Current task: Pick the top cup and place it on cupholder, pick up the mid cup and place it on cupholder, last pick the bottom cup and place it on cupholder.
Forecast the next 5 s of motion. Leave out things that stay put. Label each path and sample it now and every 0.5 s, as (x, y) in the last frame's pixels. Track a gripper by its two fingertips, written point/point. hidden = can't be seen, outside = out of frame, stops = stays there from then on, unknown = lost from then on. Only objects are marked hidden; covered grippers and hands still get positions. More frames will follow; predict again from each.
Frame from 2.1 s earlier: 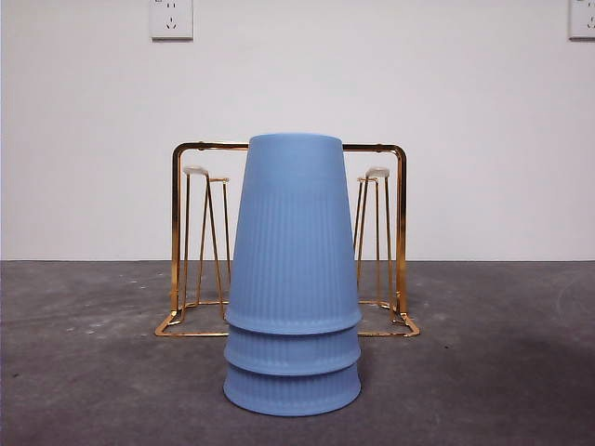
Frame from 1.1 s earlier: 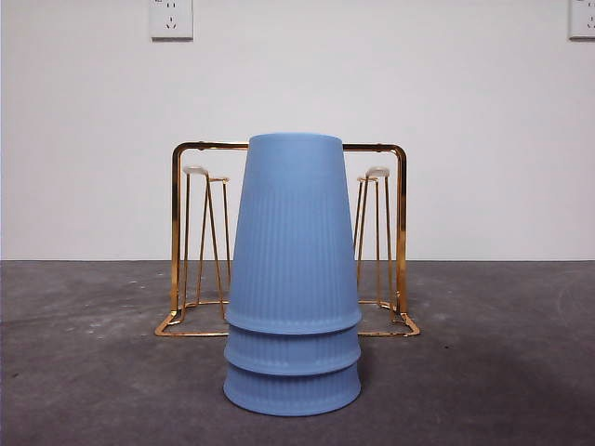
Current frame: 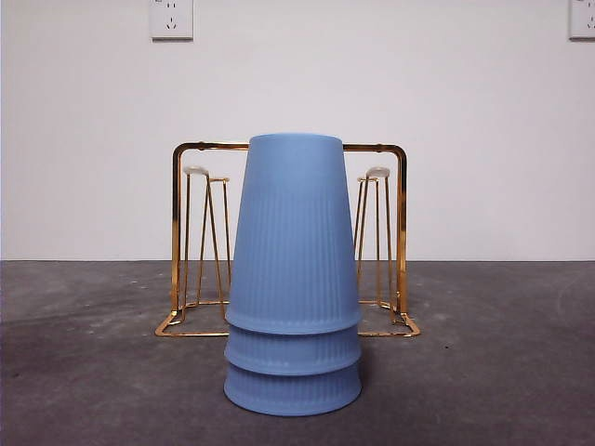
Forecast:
blue ribbed cup: (294, 237) (294, 237) (294, 237) (294, 237) (294, 237) (291, 218) (308, 114) (349, 50) (382, 142) (378, 214) (378, 229)
right gripper: outside outside outside (285, 49)/(344, 102) (249, 143)/(327, 162) (245, 146)/(326, 155) outside outside (347, 92)/(406, 96) (343, 145)/(401, 150) (347, 110)/(405, 127)

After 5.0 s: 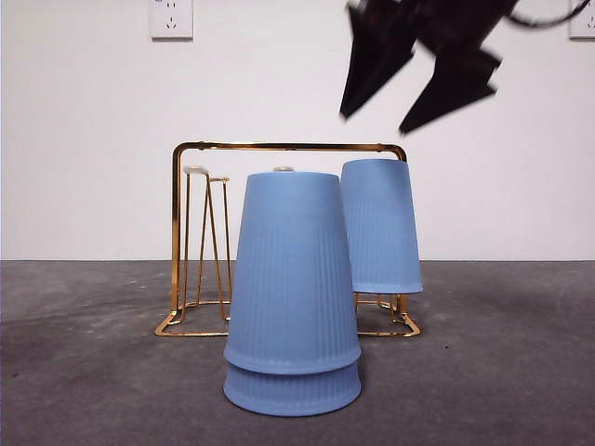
blue ribbed cup: (293, 276) (293, 276) (293, 276) (293, 276) (293, 276) (293, 276) (291, 264) (293, 215) (251, 73) (170, 40) (176, 112)
left gripper: outside outside (178, 82)/(226, 27) (253, 171)/(329, 140) (255, 194)/(338, 183) (255, 197)/(330, 187) (256, 186)/(322, 179) (249, 144)/(319, 128) outside outside (134, 54)/(194, 46)
right gripper: (344, 115)/(403, 131) (418, 3)/(470, 51) (470, 13)/(520, 87) (517, 0)/(556, 66) (520, 0)/(559, 64) (520, 0)/(559, 61) (522, 0)/(562, 50) (522, 0)/(562, 50) (522, 0)/(562, 50) (517, 0)/(556, 46) (517, 0)/(556, 46)

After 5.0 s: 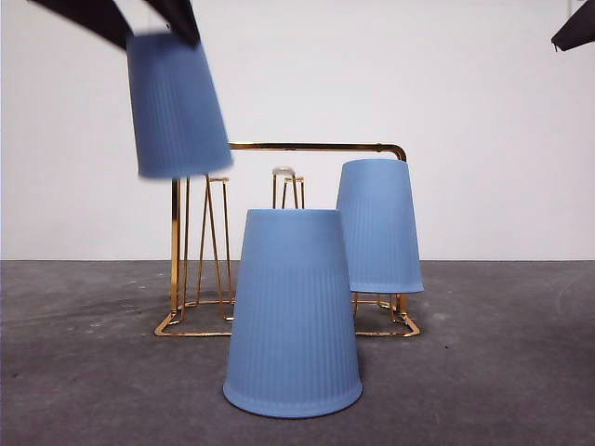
blue ribbed cup: (176, 108) (184, 211) (190, 228) (191, 229) (191, 229) (188, 229) stops
blue ribbed cup: (293, 316) (293, 316) (293, 316) (293, 316) (293, 316) (293, 316) (300, 310) (295, 109) (288, 135) (285, 209) (283, 229)
left gripper: (133, 50)/(193, 42) (153, 156)/(211, 155) (151, 185)/(210, 180) (95, 54)/(156, 23) outside outside outside outside outside outside outside
right gripper: (517, 0)/(556, 46) (517, 0)/(556, 45) (514, 0)/(553, 44) (443, 0)/(488, 55) (306, 50)/(373, 120) (250, 201)/(343, 227) (250, 245)/(337, 246) (254, 51)/(329, 70) (255, 91)/(320, 101) (246, 164)/(315, 168) (258, 100)/(329, 121)

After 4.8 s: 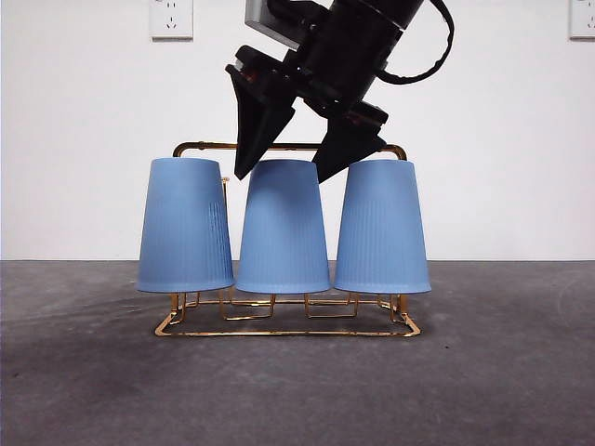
right gripper: (239, 175)/(314, 180) (282, 12)/(348, 50) (379, 5)/(433, 54) (427, 0)/(473, 41) (409, 0)/(453, 17) stops

